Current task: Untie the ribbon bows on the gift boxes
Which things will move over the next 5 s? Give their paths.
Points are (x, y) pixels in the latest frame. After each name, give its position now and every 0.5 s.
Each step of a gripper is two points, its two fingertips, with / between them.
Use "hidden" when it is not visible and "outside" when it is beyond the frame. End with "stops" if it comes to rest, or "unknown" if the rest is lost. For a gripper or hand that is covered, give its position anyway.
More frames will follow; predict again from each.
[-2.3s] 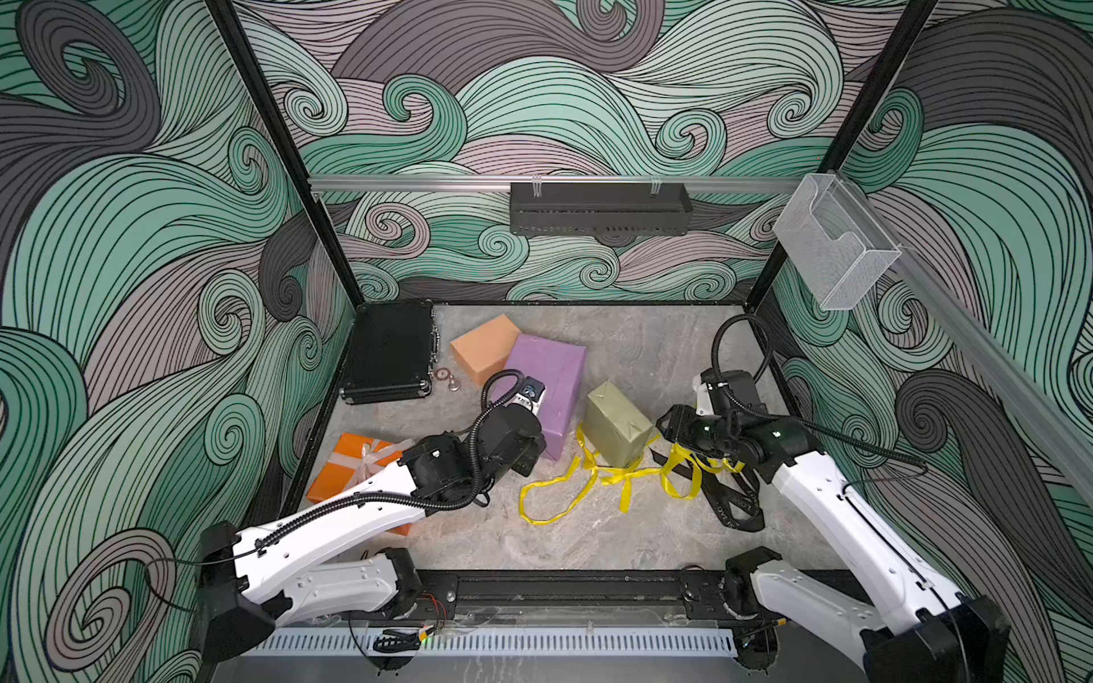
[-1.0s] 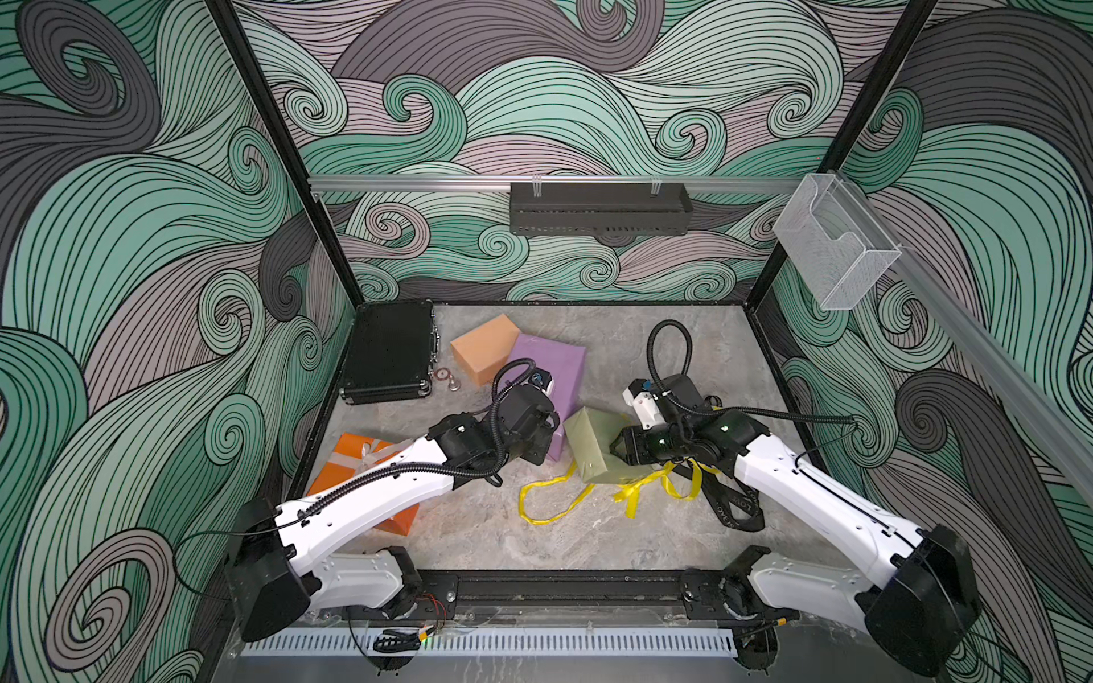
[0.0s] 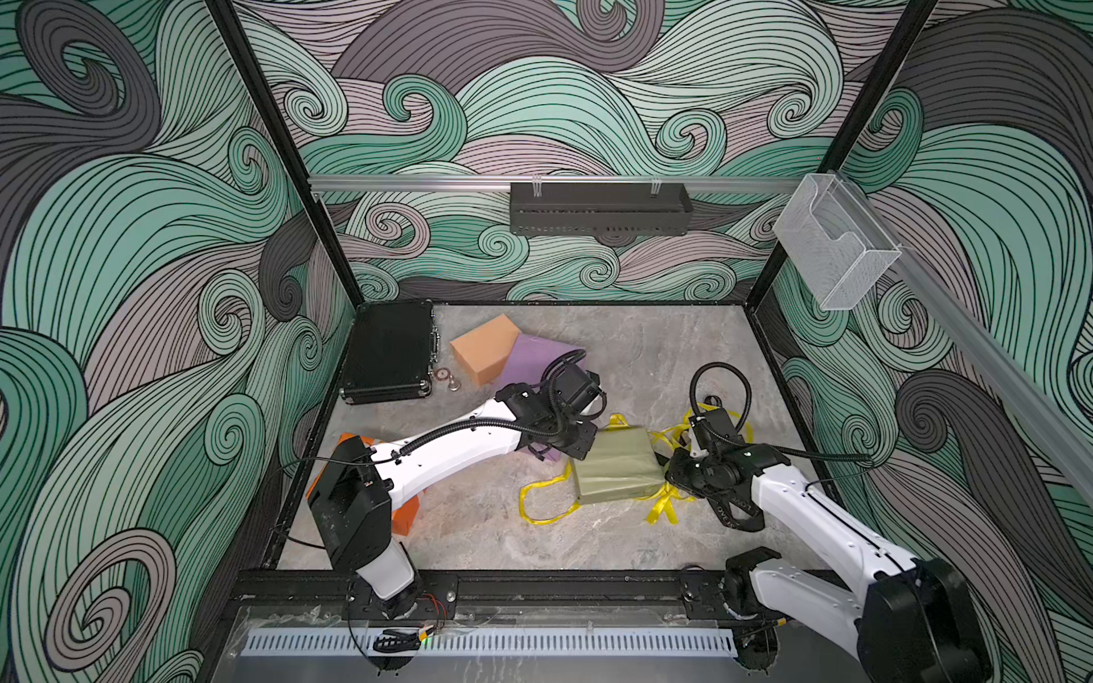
olive green gift box: (617, 464) (611, 461) (606, 456) (608, 446) (612, 435) stops
yellow ribbon: (649, 471) (647, 471) (647, 465) (660, 444) (682, 418) (699, 425) (697, 438) stops
robot's left gripper: (577, 438)/(586, 442) (571, 442)/(580, 446) (571, 441)/(580, 445) (567, 434)/(577, 439) (563, 429)/(572, 433) (563, 425)/(572, 430) (563, 424)/(573, 429) (561, 422)/(571, 427) (552, 418)/(563, 423) (526, 403)/(538, 407) (505, 393)/(519, 396)
robot's right gripper: (666, 476)/(674, 480) (649, 470)/(665, 478) (651, 471)/(651, 471) (675, 384)/(675, 384) (731, 317)/(731, 317) (764, 313)/(764, 313) (705, 411)/(721, 425) (672, 417)/(689, 424) (592, 509)/(606, 500) (579, 500)/(596, 490) (578, 484)/(578, 484)

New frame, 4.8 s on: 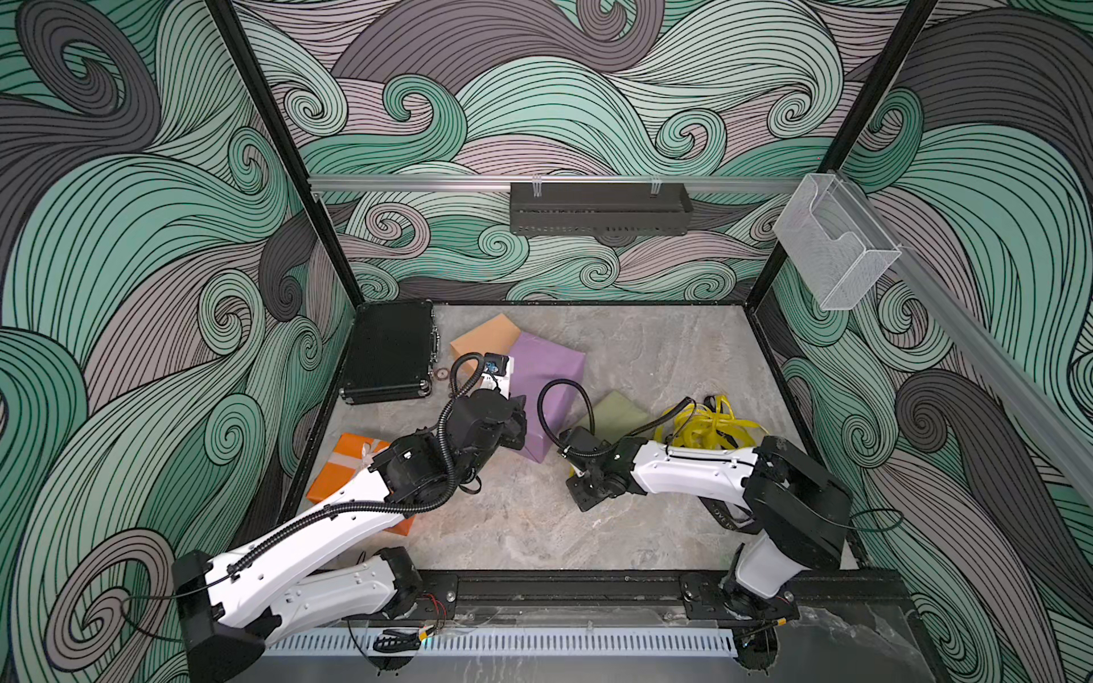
orange gift box: (365, 483) (365, 483) (365, 483) (365, 483) (370, 483) (376, 483) (376, 483) (406, 486) (458, 492) (498, 480) (511, 475)
white ribbon: (362, 466) (362, 466) (362, 466) (362, 466) (365, 467) (371, 468) (371, 468) (404, 472) (459, 479) (500, 466) (510, 461)
robot's left gripper: (511, 396)/(524, 399) (504, 391)/(518, 393) (503, 391)/(517, 393) (480, 387)/(510, 389) (385, 391)/(432, 375) (306, 457)/(341, 417) (301, 481)/(322, 446) (350, 481)/(368, 446) (416, 465)/(436, 434) (460, 447)/(482, 420) (464, 443)/(493, 413)
robot's right gripper: (580, 493)/(581, 492) (580, 421)/(581, 421) (683, 362)/(684, 361) (699, 405)/(730, 425) (634, 385)/(656, 392) (536, 507)/(556, 477) (531, 504)/(550, 472) (527, 507)/(547, 477) (528, 495)/(548, 476) (546, 486)/(567, 474) (568, 457)/(590, 450)

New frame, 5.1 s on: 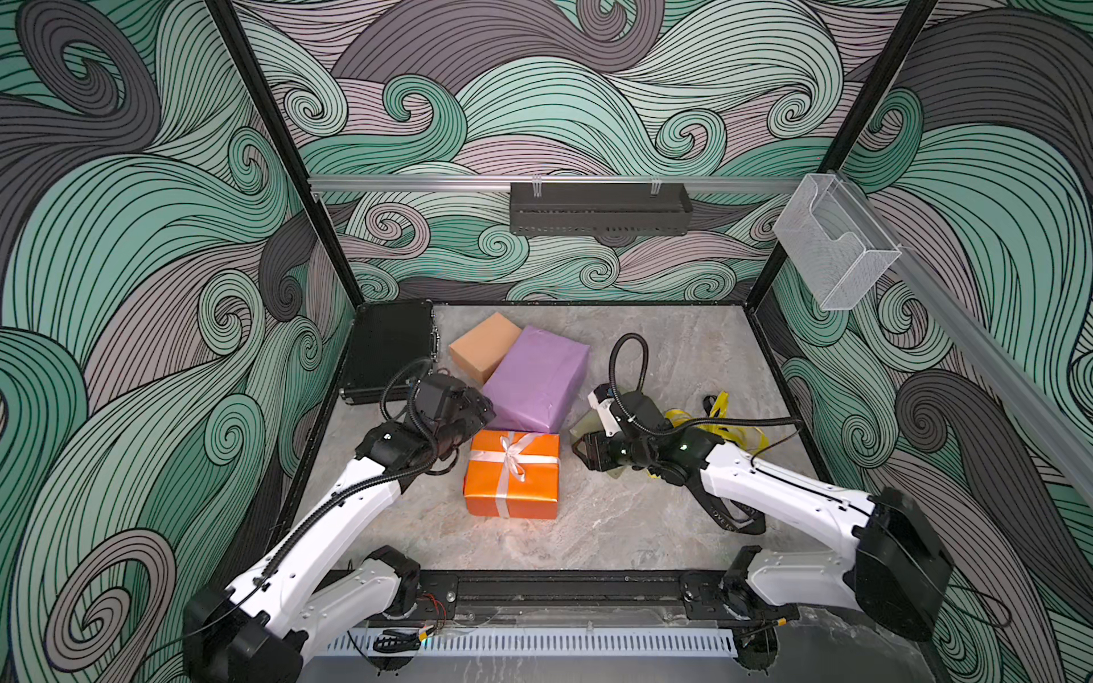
white ribbon: (511, 461) (511, 461) (511, 461) (515, 458) (521, 450) (532, 449) (547, 458) (545, 466) stops
robot's left gripper: (457, 431)/(489, 404) (441, 436)/(470, 426) (456, 443)/(484, 438) (459, 451)/(485, 449) (463, 457)/(488, 455) (466, 461)/(491, 460) (485, 457)/(519, 465) (518, 440)/(552, 452) (523, 438)/(546, 441) (525, 440)/(537, 441) (522, 423)/(523, 423)
robot's right gripper: (573, 449)/(592, 444) (519, 440)/(541, 433) (519, 441)/(536, 436) (525, 435)/(525, 435) (524, 398)/(524, 398) (550, 366)/(550, 366) (607, 416)/(614, 414) (638, 449)/(647, 448) (641, 459)/(649, 457) (635, 456)/(642, 454) (606, 446)/(613, 444)

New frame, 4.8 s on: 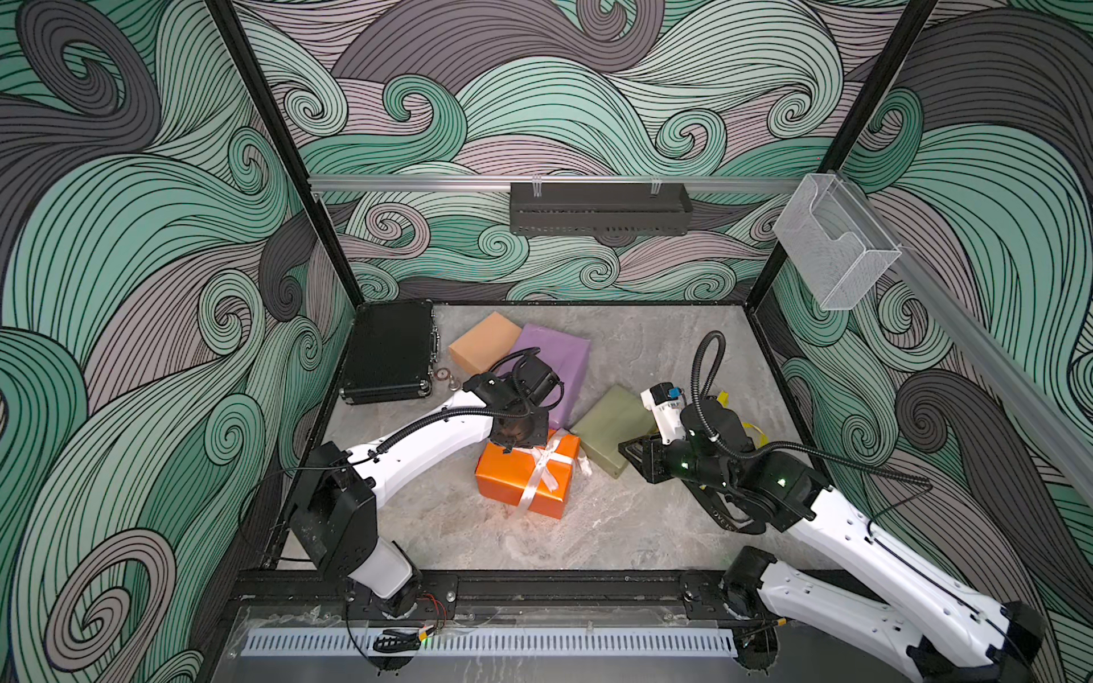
white ribbon: (545, 464) (528, 461) (520, 465) (516, 466) (514, 466) (514, 466) (514, 467) (518, 452) (525, 426) (563, 395) (644, 365)
robot's left gripper: (529, 437)/(531, 437) (489, 397)/(491, 396) (418, 409)/(447, 389) (404, 440)/(446, 418) (410, 442)/(451, 421) (411, 442)/(451, 421) (411, 442)/(452, 421) (418, 439)/(456, 419) (428, 435)/(462, 420) (446, 434)/(476, 422) (450, 434)/(480, 424)
robot's right gripper: (619, 448)/(627, 446) (560, 439)/(569, 436) (496, 458)/(510, 447) (499, 465)/(514, 442) (501, 465)/(514, 443) (505, 463)/(508, 456) (507, 462)/(507, 462) (504, 425)/(504, 424) (505, 365)/(505, 364) (549, 279)/(549, 279) (722, 177)/(722, 177)

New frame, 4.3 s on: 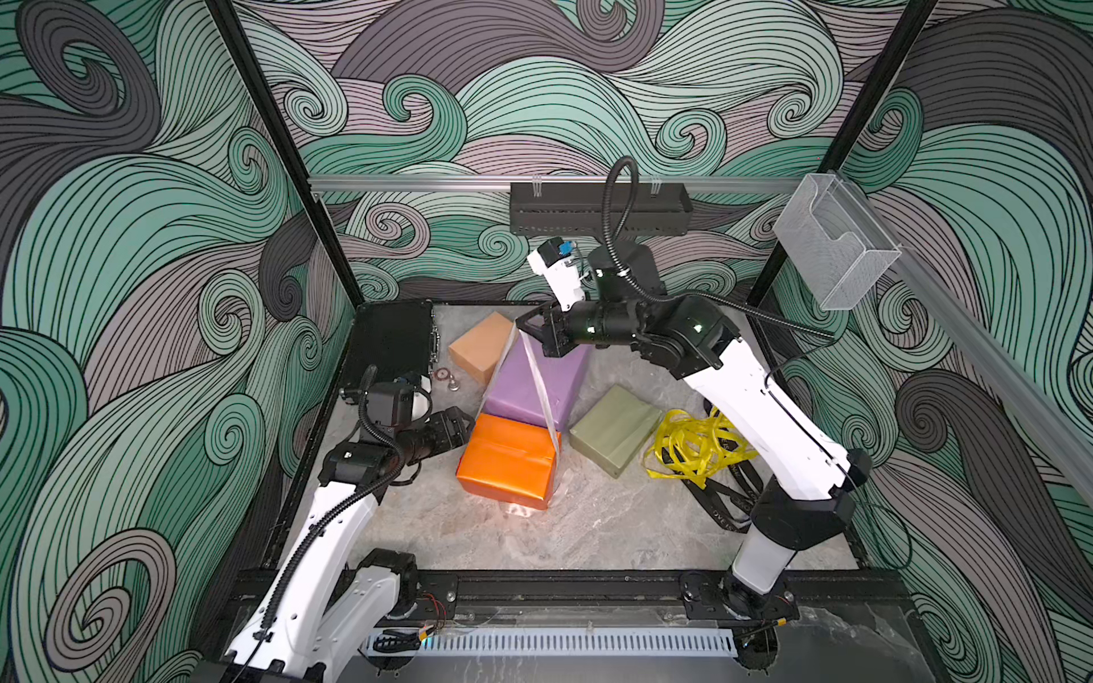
white ribbon: (531, 406) (611, 377) (692, 347) (772, 318) (739, 364) (707, 411) (708, 424) (697, 435) (690, 442) stops
robot's left gripper: (443, 434)/(473, 422) (449, 434)/(479, 423) (451, 434)/(481, 424) (452, 434)/(481, 424) (454, 435)/(483, 426) (456, 435)/(485, 427) (459, 436)/(488, 429) (458, 436)/(487, 428) (437, 427)/(470, 420) (413, 427)/(456, 416) (394, 430)/(440, 416)
robot's right gripper: (519, 322)/(520, 322) (656, 205)/(657, 205) (807, 153)/(807, 153) (883, 129)/(884, 129) (942, 102)/(942, 103) (775, 264)/(776, 264) (800, 371)/(800, 372) (751, 426)/(751, 426) (711, 433)/(711, 433) (696, 406)/(730, 431) (723, 394)/(758, 421)

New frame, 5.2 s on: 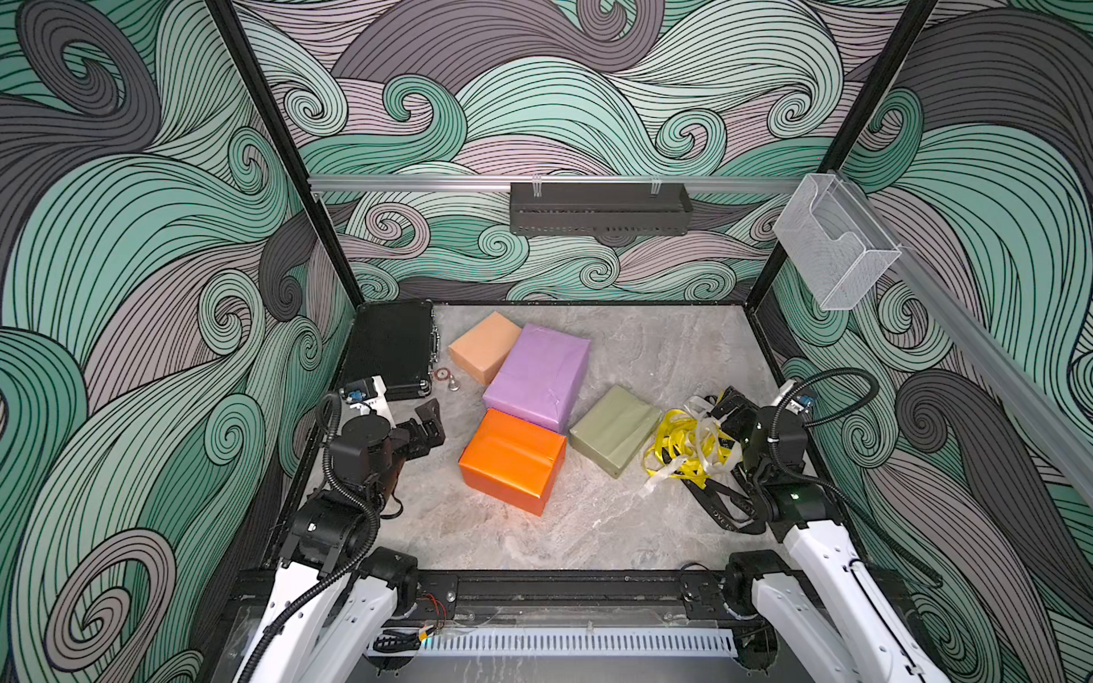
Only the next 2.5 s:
robot's left gripper: (389, 417)/(436, 402) (366, 362)/(412, 344) (353, 418)/(394, 397) (380, 405)/(419, 393) (394, 394)/(434, 387) (394, 394)/(434, 387)
robot's right gripper: (729, 389)/(769, 415) (686, 389)/(731, 392) (689, 395)/(733, 398) (679, 397)/(721, 398) (677, 391)/(719, 391) (686, 383)/(728, 387)

